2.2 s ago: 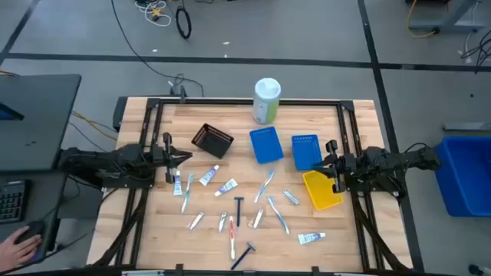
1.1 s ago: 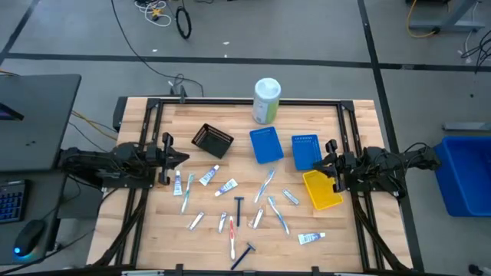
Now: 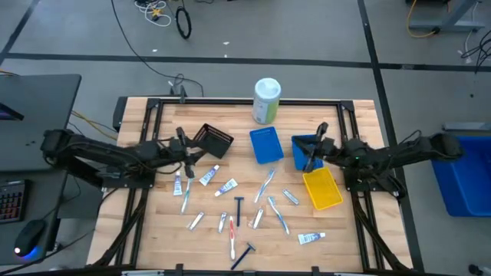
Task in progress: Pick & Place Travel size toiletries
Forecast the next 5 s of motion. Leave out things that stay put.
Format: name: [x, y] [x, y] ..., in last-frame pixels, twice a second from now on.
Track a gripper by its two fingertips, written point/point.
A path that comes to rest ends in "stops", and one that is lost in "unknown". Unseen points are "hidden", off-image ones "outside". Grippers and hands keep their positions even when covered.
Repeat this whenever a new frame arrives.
small toothpaste tube: [209, 176] [209, 176] [209, 176] [209, 176] [209, 176] [212, 170] [218, 160] [224, 150] [218, 145] [216, 143] hidden
robot's left gripper: [209, 142]/[211, 150] [211, 159]/[213, 165] [210, 166]/[213, 172] [210, 167]/[214, 175] [209, 169]/[213, 177] [212, 172]/[214, 177] [225, 167]/[226, 171] [225, 148]/[226, 152] [214, 143]/[216, 147] [215, 141]/[218, 148] [232, 161]/[233, 168]
robot's right gripper: [291, 139]/[292, 138] [289, 136]/[290, 135] [280, 144]/[281, 141] [266, 150]/[269, 141] stops

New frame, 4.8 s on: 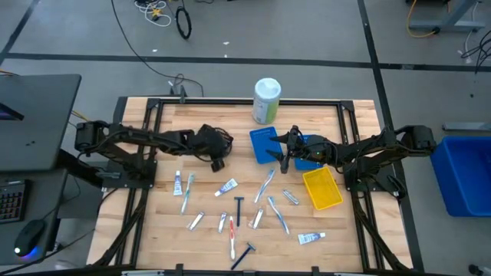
dark blue razor: [239, 210] [239, 210] [239, 210] [244, 205] [248, 200] [254, 188] [265, 149] [265, 145] [261, 147] stops
robot's left gripper: [226, 147]/[228, 154] [234, 179]/[233, 187] [236, 196]/[236, 203] [238, 197]/[237, 201] [238, 195]/[238, 198] [255, 174]/[255, 177] [262, 136]/[263, 139] [261, 134]/[262, 138] [260, 131]/[261, 137] [248, 123]/[250, 128] [226, 140]/[227, 145]
robot's right gripper: [266, 151]/[269, 139] [266, 151]/[269, 139] [266, 150]/[269, 140] [266, 151]/[269, 139] [266, 150]/[269, 140] [275, 147]/[279, 137] [285, 143]/[289, 135] [285, 144]/[289, 135] [285, 144]/[289, 135] [284, 144]/[289, 135] [280, 143]/[283, 135]

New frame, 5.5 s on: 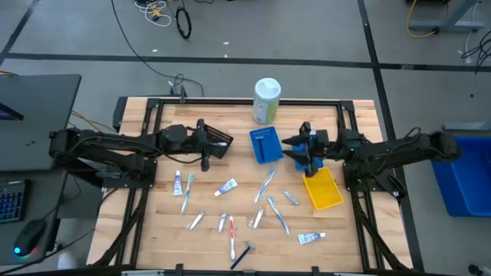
silver nail clipper: [291, 197] hidden hidden hidden hidden hidden hidden hidden [306, 156] stops
robot's right gripper: [283, 151]/[282, 142] [272, 179]/[275, 171] [289, 204]/[293, 196] [291, 201]/[293, 197] [277, 193]/[278, 191] [300, 148]/[302, 146] [308, 157]/[313, 154] [289, 166]/[295, 161] [276, 197]/[279, 191] [275, 217]/[279, 210] [278, 216]/[279, 214]

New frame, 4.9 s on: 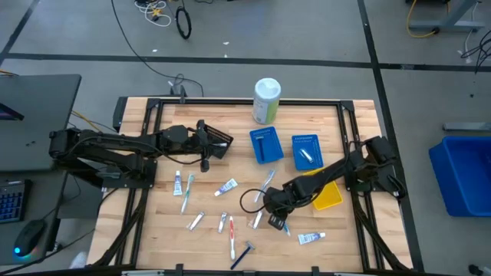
blue and white toothbrush: [279, 217] [297, 208] [322, 197] [325, 192] stops
robot's left gripper: [226, 142]/[226, 147] [226, 142]/[226, 147] [226, 142]/[226, 147] [226, 142]/[226, 147] [226, 142]/[226, 147] [226, 142]/[226, 147] [227, 152]/[227, 156] [223, 169]/[224, 173] [194, 161]/[196, 165] [171, 166]/[179, 171] [172, 172]/[182, 175]
robot's right gripper: [277, 215]/[278, 212] [291, 207]/[291, 206] [324, 193]/[324, 193] [324, 189]/[326, 185] [318, 186]/[322, 179] [298, 187]/[301, 180] [255, 168]/[257, 159] [258, 155]/[262, 145] [259, 156]/[264, 145] [259, 156]/[263, 146] [258, 159]/[260, 151]

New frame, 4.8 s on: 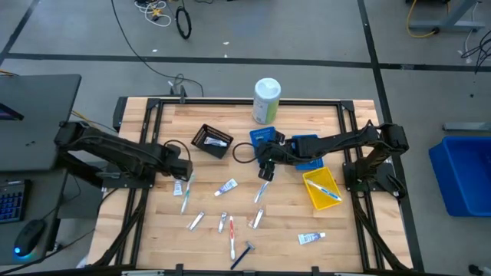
small toothpaste tube: [178, 184] [179, 184] [179, 185] [180, 185] hidden hidden [214, 147] hidden [213, 148] stops
robot's left gripper: [170, 169]/[179, 172] [172, 177]/[182, 180] [178, 180]/[185, 183] [185, 178]/[189, 180] [213, 150]/[215, 153] [219, 140]/[220, 143] [216, 139]/[218, 147] [235, 159]/[236, 167] [233, 181]/[234, 190] [228, 203]/[227, 212] [228, 205]/[227, 214]
robot's right gripper: [258, 160]/[261, 151] [257, 159]/[259, 150] [256, 160]/[259, 150] [256, 159]/[259, 150] [256, 159]/[259, 150] [256, 159]/[259, 150] [253, 158]/[256, 150] [251, 171]/[252, 162] [251, 211]/[249, 203] [254, 245]/[251, 235] [247, 251]/[243, 240]

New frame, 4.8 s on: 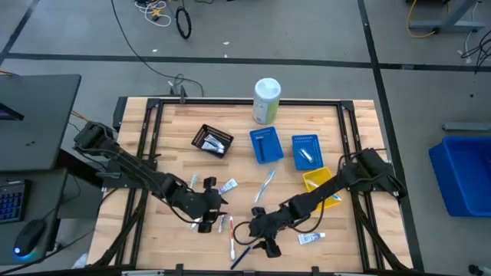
dark blue razor: [244, 255] [244, 255] [244, 255] [251, 244] [252, 249] [252, 243] [255, 217] [267, 176] [272, 150] [271, 150] hidden
robot's left gripper: [228, 205]/[227, 214] [227, 207]/[226, 216] [226, 209]/[225, 218] [226, 209]/[225, 218] [226, 209]/[225, 218] [226, 209]/[225, 218] [226, 209]/[225, 218] [226, 208]/[225, 218] [226, 208]/[225, 218] [227, 203]/[227, 212] [231, 195]/[230, 204]
robot's right gripper: [253, 248]/[250, 237] [248, 252]/[246, 241] [250, 248]/[249, 238] [252, 240]/[251, 231] [253, 237]/[253, 234] [251, 234]/[251, 231] [259, 207]/[259, 204] [273, 150]/[274, 147] [276, 131]/[277, 128] [273, 139]/[274, 136] [267, 145]/[268, 140]

